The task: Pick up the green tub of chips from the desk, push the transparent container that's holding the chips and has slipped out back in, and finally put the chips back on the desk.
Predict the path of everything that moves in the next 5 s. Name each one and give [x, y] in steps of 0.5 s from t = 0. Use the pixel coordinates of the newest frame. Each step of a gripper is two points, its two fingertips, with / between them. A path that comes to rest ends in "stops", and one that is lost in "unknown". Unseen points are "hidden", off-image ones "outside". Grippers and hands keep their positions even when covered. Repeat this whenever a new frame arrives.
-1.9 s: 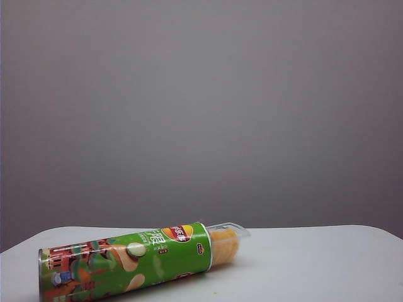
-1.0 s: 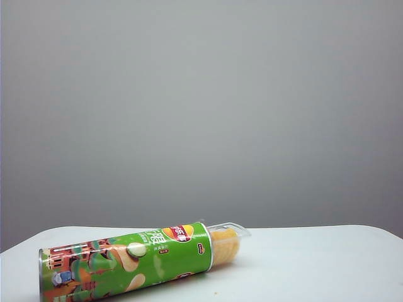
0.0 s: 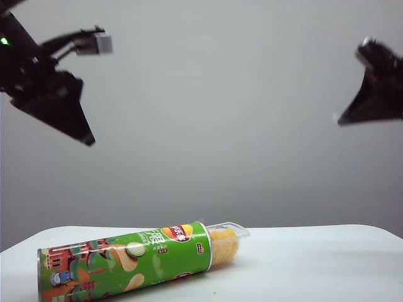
green tub of chips: [125, 263] [125, 263] [125, 263] [133, 254] [166, 215] [185, 192] [188, 188] [185, 190] [187, 190] [187, 189] [198, 182]
transparent container of chips: [166, 255] [166, 255] [166, 255] [172, 247] [204, 209] [223, 184] [227, 179] [224, 182] [224, 181] [224, 182] [212, 180]
robot's left gripper: [80, 136]/[96, 145] [78, 220]/[100, 240] [73, 274]/outside [82, 271]/[93, 291] [125, 223]/[132, 238] [145, 200]/[152, 212] [147, 200]/[154, 211] [141, 204]/[148, 216] [145, 201]/[152, 213] [148, 200]/[155, 211] [158, 194]/[169, 203]
robot's right gripper: [338, 128]/[339, 129] [328, 163]/[329, 164] [328, 162]/[329, 163] [328, 162]/[329, 164] [315, 144]/[321, 155] [311, 147]/[317, 167] [303, 151]/[309, 172] [305, 154]/[311, 173] [295, 148]/[300, 165] [295, 153]/[295, 156] [267, 150]/[268, 153]

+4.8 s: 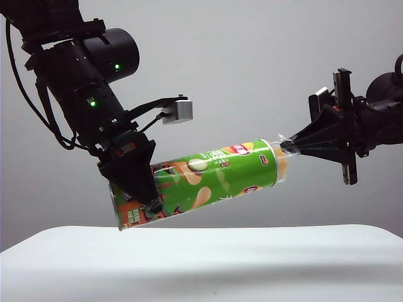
green tub of chips: [194, 184] [202, 180] [196, 208] [190, 237] [190, 246] [185, 254] [184, 252] [184, 257] [184, 254] stops
robot's left gripper: [156, 196]/[166, 205] [165, 190]/[177, 198] [146, 211]/[157, 222] [141, 249]/[144, 271] [151, 245]/[149, 271] [145, 255]/[143, 279] [145, 223]/[156, 250] [139, 165]/[153, 185] [48, 105]/[71, 120] outside/[18, 52] outside
robot's right gripper: [278, 149]/[279, 152] [259, 149]/[259, 152] [289, 132]/[293, 147] [313, 150]/[321, 160] [313, 155]/[321, 163] [311, 153]/[319, 162] [311, 152]/[320, 163] [307, 154]/[308, 155] [328, 72]/[329, 73] [373, 11]/[374, 13] outside

